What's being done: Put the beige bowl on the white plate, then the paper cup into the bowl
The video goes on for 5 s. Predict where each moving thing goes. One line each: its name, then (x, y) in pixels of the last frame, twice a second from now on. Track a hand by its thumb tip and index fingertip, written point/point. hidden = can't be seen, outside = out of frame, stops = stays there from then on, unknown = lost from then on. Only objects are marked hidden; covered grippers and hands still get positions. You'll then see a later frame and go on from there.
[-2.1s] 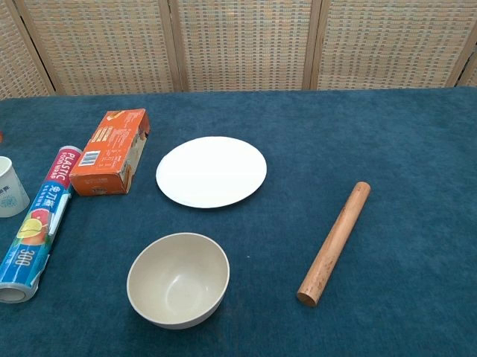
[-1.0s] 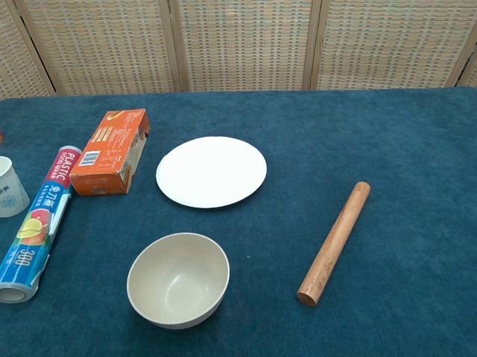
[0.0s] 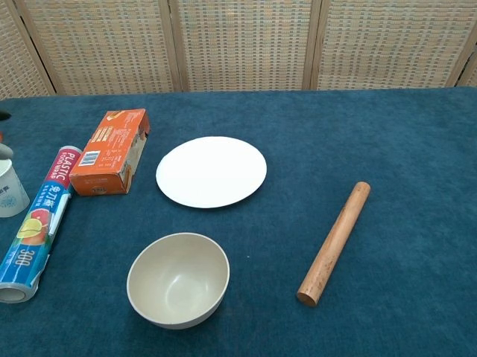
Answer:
beige bowl: (178, 280) (178, 280) (178, 280) (178, 280) (179, 277) (177, 253) (155, 175) (152, 134) (177, 143) (201, 145) (210, 149)
five-fingered robot hand: (0, 205)/(12, 155) (12, 267)/(73, 215) (71, 293)/(118, 247) (116, 299)/(147, 269) (140, 293)/(145, 283) (144, 276)/(142, 272) (128, 200)/(126, 193) (131, 155)/(130, 146) (159, 159)/(158, 151) (184, 161)/(185, 153) (189, 168)/(200, 146)

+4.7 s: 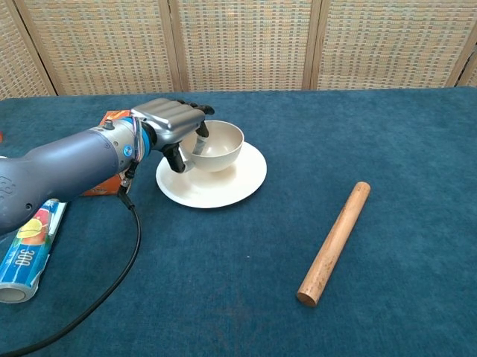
white paper cup: (4, 187) (4, 187) (4, 187) (4, 187) (4, 187) (4, 187) (4, 187) (4, 187) (2, 181) (24, 131) (102, 93)
five-fingered robot hand: (195, 162)/(196, 154) (186, 172)/(202, 140) (154, 156)/(179, 105) (113, 123)/(140, 63) outside outside outside outside outside (5, 111)/(10, 104) (82, 86)/(86, 79)

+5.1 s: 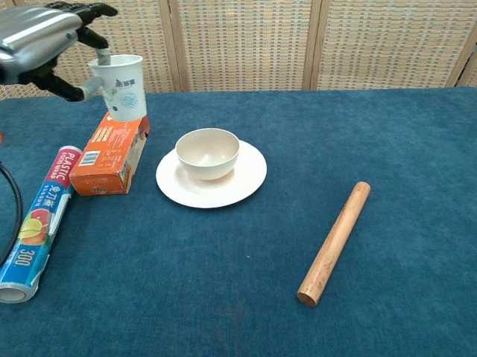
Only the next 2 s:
white paper cup: (121, 86) (197, 115) (209, 128) (206, 140) (207, 145)
five-fingered robot hand: (101, 80)/(105, 73) (184, 109)/(188, 102) (198, 123)/(202, 116) (195, 149)/(204, 129) (185, 145)/(198, 111)

